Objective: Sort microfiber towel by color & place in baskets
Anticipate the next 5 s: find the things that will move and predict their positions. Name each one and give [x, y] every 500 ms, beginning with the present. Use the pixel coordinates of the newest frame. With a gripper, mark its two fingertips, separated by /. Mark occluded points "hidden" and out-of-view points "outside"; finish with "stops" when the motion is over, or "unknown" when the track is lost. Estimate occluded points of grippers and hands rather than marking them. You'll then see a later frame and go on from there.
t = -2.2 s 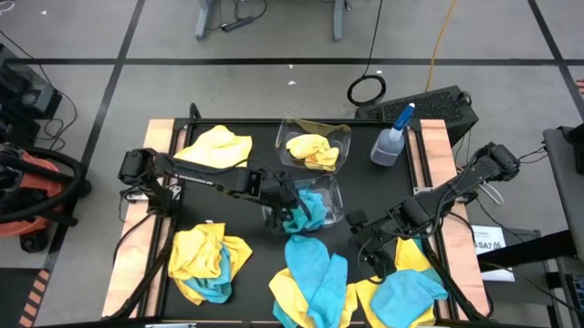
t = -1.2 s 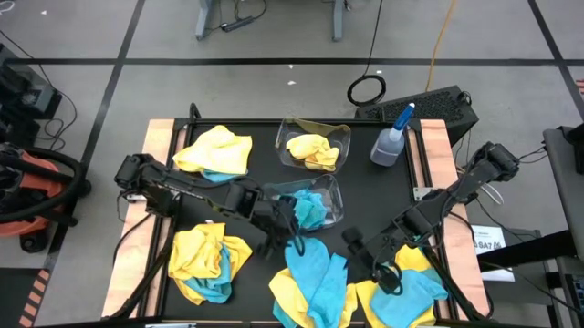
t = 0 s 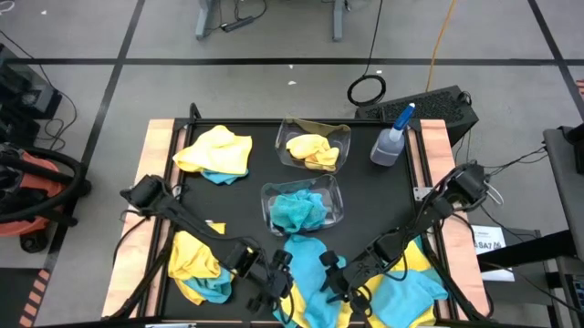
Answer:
light blue microfiber towel: [317, 278] [316, 275] [316, 273] [318, 270] [321, 268] [326, 267] [327, 265] [321, 264] [318, 262] [318, 259] [318, 256]
robot's left gripper: [289, 286]/[281, 302] [293, 285]/[285, 301] [311, 278]/[305, 296] [331, 272]/[327, 290] [338, 278]/[333, 294] [334, 279]/[334, 279] [327, 262]/[327, 262] [315, 258]/[315, 258] [307, 258]/[307, 258] [305, 257]/[304, 262] [295, 247]/[292, 265]
robot's right gripper: [326, 301]/[320, 292] [324, 297]/[324, 296] [330, 277]/[330, 277] [329, 274]/[329, 274] [329, 274]/[329, 274] [336, 284]/[336, 284] [344, 274]/[344, 271] [334, 277]/[331, 256] [324, 269]/[322, 252] [322, 261]/[322, 260] [324, 251]/[324, 251]

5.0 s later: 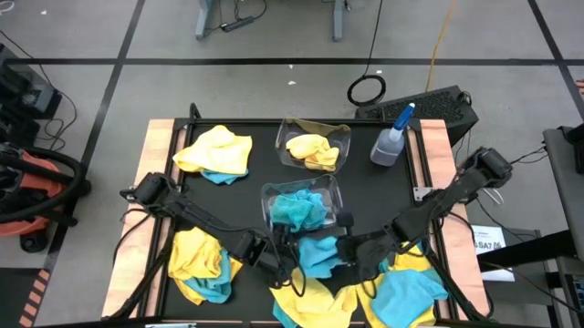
light blue microfiber towel: [318, 256] [317, 227] [313, 204] [300, 206] stops
robot's left gripper: [295, 247]/[292, 265] [284, 245]/[282, 263] [275, 253]/[272, 271] [274, 253]/[272, 271] [274, 253]/[272, 271] [274, 253]/[272, 271] [274, 252]/[272, 270] [274, 252]/[272, 270] [274, 252]/[272, 270] [274, 252]/[272, 270] [279, 261]/[276, 279]
robot's right gripper: [324, 251]/[324, 251] [329, 223]/[329, 223] [318, 196]/[318, 196] [301, 201]/[301, 201] [300, 210]/[300, 209] [302, 209]/[301, 199] [306, 210]/[306, 197] [304, 206]/[304, 205] [304, 213]/[304, 212] [305, 208]/[305, 205] [314, 215]/[313, 204]

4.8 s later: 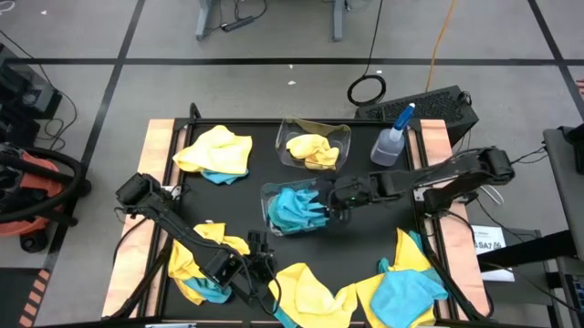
yellow microfiber towel: [313, 300] [313, 300] [313, 300] [315, 300] [321, 297] [321, 294] [318, 291] [316, 288] stops
teal microfiber towel: [299, 305] [299, 305] [299, 305] [299, 305] [307, 297] [308, 291] [305, 289] stops
robot's left gripper: [274, 252]/[272, 270] [295, 282]/[288, 300] [316, 289]/[309, 306] [317, 294]/[314, 300] [316, 295]/[316, 295] [307, 285]/[306, 288] [311, 280]/[309, 284] [315, 276]/[311, 286] [322, 281]/[318, 288] [326, 279]/[320, 292] [324, 284]/[324, 285]
robot's right gripper: [309, 209]/[309, 203] [323, 234]/[319, 221] [339, 259]/[333, 245] [342, 263]/[337, 249] [344, 262]/[338, 248] [355, 271]/[350, 257] [353, 276]/[348, 262] stops

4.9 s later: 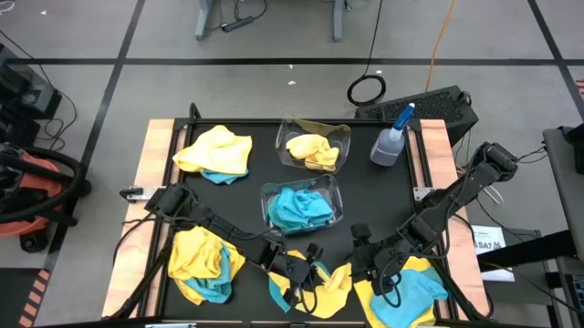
yellow microfiber towel: [316, 287] [313, 284] [307, 259] [307, 193] [309, 145] [308, 138] [309, 146] stops
robot's left gripper: [324, 284]/[324, 286] [325, 282]/[325, 282] [303, 246]/[303, 246] [301, 167]/[301, 167] [303, 105]/[303, 105] [319, 117]/[319, 117] [318, 140]/[318, 140] [312, 147]/[312, 148] [316, 134]/[317, 148] [309, 151]/[307, 168] [299, 202]/[293, 220]
robot's right gripper: [349, 275]/[344, 261] [350, 276]/[346, 262] [351, 278]/[347, 264] [345, 272]/[342, 257] [343, 268]/[340, 253] [342, 266]/[340, 252] [342, 266]/[340, 252] [342, 266]/[340, 252] [341, 267]/[339, 252] [333, 273]/[330, 257] [320, 291]/[313, 269]

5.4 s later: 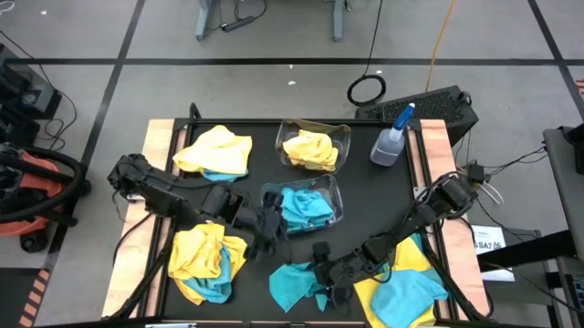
teal microfiber towel: [302, 285] [300, 286] [302, 253] [301, 212] [301, 206] [302, 209] stops
robot's left gripper: [287, 224]/[280, 243] [276, 233]/[270, 252] [270, 242]/[264, 261] [268, 245]/[262, 263] [270, 246]/[264, 264] [271, 247]/[266, 266] [271, 247]/[266, 266] [272, 247]/[266, 265] [273, 246]/[267, 265] [272, 246]/[266, 265] [264, 246]/[259, 265]
robot's right gripper: [311, 292]/[304, 270] [306, 281]/[305, 278] [306, 253]/[306, 252] [316, 195]/[316, 194] [309, 201]/[309, 201] [303, 210]/[303, 209] [306, 213]/[304, 203] [312, 216]/[309, 200] [312, 214]/[311, 203] [305, 210]/[305, 210] [306, 214]/[306, 213]

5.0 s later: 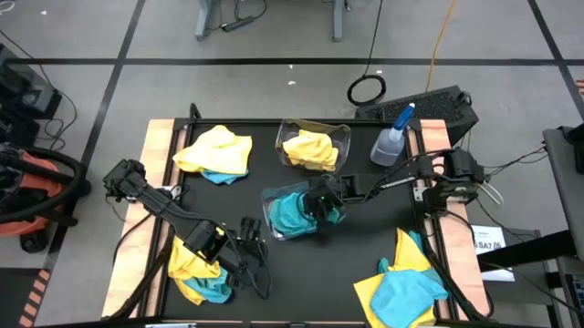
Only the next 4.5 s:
yellow microfiber towel: [196, 252] [196, 252] [196, 252] [196, 252] [196, 252] [198, 250] [200, 246] [211, 230] [234, 195] [256, 159]
robot's left gripper: [264, 246]/[259, 265] [246, 242]/[242, 260] [215, 253]/[214, 272] [192, 255]/[195, 274] [190, 250]/[194, 267] [198, 257]/[198, 258] [201, 250]/[201, 250] [213, 244]/[213, 245] [232, 214]/[232, 214] [252, 153]/[252, 154]
robot's right gripper: [306, 214]/[306, 213] [309, 210]/[308, 209] [312, 218]/[308, 204] [313, 225]/[308, 207] [317, 231]/[311, 213] [319, 231]/[313, 213] [322, 233]/[317, 216] [333, 239]/[326, 222] [354, 253]/[345, 236] [363, 256]/[357, 238]

